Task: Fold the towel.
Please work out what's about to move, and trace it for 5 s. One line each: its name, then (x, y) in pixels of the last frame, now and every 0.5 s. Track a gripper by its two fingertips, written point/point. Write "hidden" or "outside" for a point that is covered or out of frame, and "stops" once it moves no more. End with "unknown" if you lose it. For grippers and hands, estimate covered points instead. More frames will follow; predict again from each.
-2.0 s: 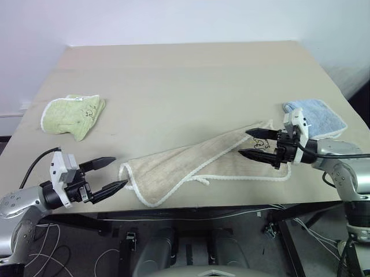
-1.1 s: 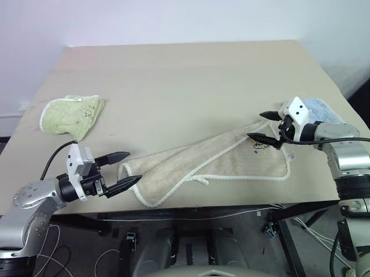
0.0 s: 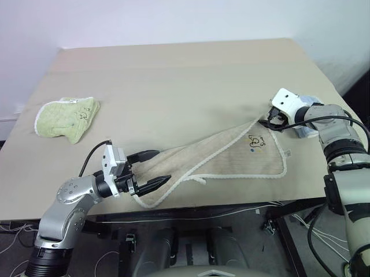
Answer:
beige towel: (203, 162) (203, 162) (204, 160) (205, 152) (204, 137) (197, 128) (194, 126) (195, 126) (197, 123) (178, 94) (172, 69)
left gripper: (160, 152)/(172, 176) (159, 154)/(171, 179) (156, 155)/(169, 180) (157, 155)/(169, 179) (165, 164)/(175, 188) (171, 171)/(179, 197) (182, 170)/(188, 194) (182, 181)/(183, 184) (145, 138)/(147, 140) (110, 50)/(113, 52) (90, 44)/(92, 46)
right gripper: (270, 110)/(258, 121) (264, 115)/(255, 124) (257, 113)/(255, 116) (256, 92)/(254, 96) (254, 62)/(252, 67) (253, 36)/(251, 42) (251, 30)/(249, 36) (250, 35)/(247, 41) (258, 36)/(256, 42) (271, 33)/(268, 38) (279, 42)/(277, 45)

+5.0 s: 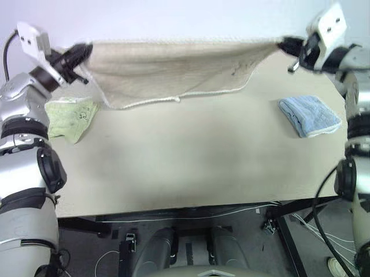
beige towel: (172, 69) (178, 128) (182, 151) (180, 150) (178, 148) stops
left gripper: (90, 44)/(92, 46) (96, 118)/(98, 119) (96, 163)/(98, 165) (98, 151)/(100, 153) (101, 139)/(103, 141) (102, 130)/(104, 132) (105, 132)/(108, 134) (98, 123)/(112, 135) (106, 115)/(121, 131) (151, 130)/(165, 149) (170, 140)/(181, 163)
right gripper: (279, 42)/(277, 45) (279, 122)/(276, 127) (282, 160)/(280, 164) (269, 149)/(267, 153) (257, 137)/(254, 141) (246, 127)/(244, 132) (241, 117)/(238, 128) (250, 122)/(244, 138) (264, 138)/(259, 143) (261, 149)/(266, 158) (254, 151)/(257, 161)

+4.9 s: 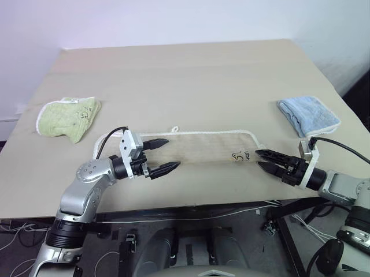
beige towel: (177, 148) (176, 148) (177, 148) (191, 149) (192, 150) (182, 149) (178, 150) (178, 150) (179, 150) (178, 150) (175, 151)
left gripper: (169, 140)/(181, 163) (171, 141)/(182, 164) (170, 142)/(181, 165) (170, 139)/(181, 162) (170, 137)/(181, 159) (168, 139)/(180, 161) (165, 140)/(178, 161) (165, 129)/(178, 148) (181, 127)/(188, 136) (206, 145)/(207, 147) (194, 158)/(196, 162)
right gripper: (255, 151)/(257, 162) (252, 149)/(256, 159) (254, 148)/(256, 154) (268, 149)/(270, 152) (256, 141)/(258, 143) (221, 150)/(220, 153) (200, 160)/(199, 162) (206, 143)/(201, 150) (209, 130)/(206, 134) (206, 135)/(204, 137) (204, 137)/(202, 139)

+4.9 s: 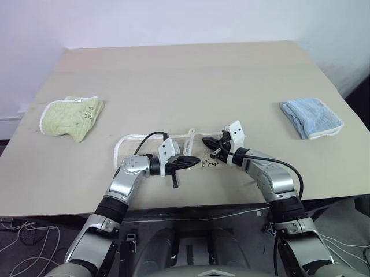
beige towel: (176, 151) (173, 152) (173, 152) (174, 151) (175, 151) (177, 151) (178, 151) (172, 148) (177, 145) (184, 146) (191, 148)
left gripper: (199, 159)/(201, 160) (171, 156)/(176, 170) (155, 158)/(158, 169) (139, 160)/(139, 168) (127, 159)/(125, 164) (130, 150)/(127, 159) (129, 150)/(128, 154) (122, 144)/(120, 148) (142, 124)/(140, 127) (172, 130)/(170, 133) (202, 136)/(199, 138)
right gripper: (203, 138)/(202, 140) (206, 133)/(205, 136) (204, 131)/(201, 140) (202, 130)/(197, 144) (200, 128)/(193, 147) (203, 128)/(195, 148) (205, 129)/(196, 147) (207, 126)/(197, 144) (220, 117)/(209, 132) (226, 119)/(214, 134) (232, 121)/(218, 135)

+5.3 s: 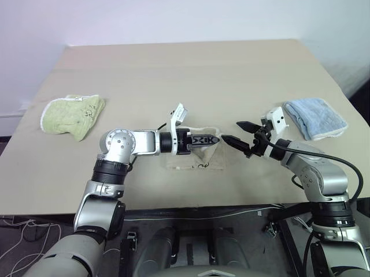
beige towel: (195, 148) (196, 149) (196, 149) (196, 149) (195, 149) (193, 149) (191, 149) (190, 149) (192, 148) (217, 113) (298, 76)
left gripper: (220, 139)/(217, 142) (186, 115)/(199, 122) (178, 134)/(180, 137) (186, 143)/(188, 146) (178, 134)/(183, 142) (158, 127)/(170, 144) (149, 136)/(162, 155) (152, 138)/(164, 159) (153, 138)/(165, 159) (149, 134)/(162, 154) (136, 123)/(153, 137)
right gripper: (236, 123)/(221, 136) (243, 107)/(232, 113) (205, 123)/(203, 126) (192, 133)/(190, 136) (204, 128)/(198, 133) (220, 136)/(215, 145) (211, 152)/(215, 154) (200, 150)/(204, 153) (206, 147)/(208, 149) (226, 108)/(228, 111) (307, 71)/(305, 76)

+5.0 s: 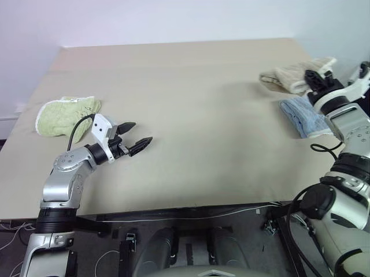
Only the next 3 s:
beige towel: (298, 76) (315, 101) (320, 106) (317, 107) (314, 106) (312, 106) (316, 107)
left gripper: (136, 123)/(153, 137) (135, 127)/(151, 140) (136, 127)/(153, 140) (138, 125)/(154, 140) (141, 124)/(156, 140) (142, 126)/(157, 142) (137, 134)/(152, 152)
right gripper: (307, 71)/(305, 76) (325, 105)/(324, 109) (329, 115)/(327, 119) (327, 110)/(326, 116) (325, 103)/(327, 111) (306, 102)/(307, 113) (233, 123)/(223, 138)

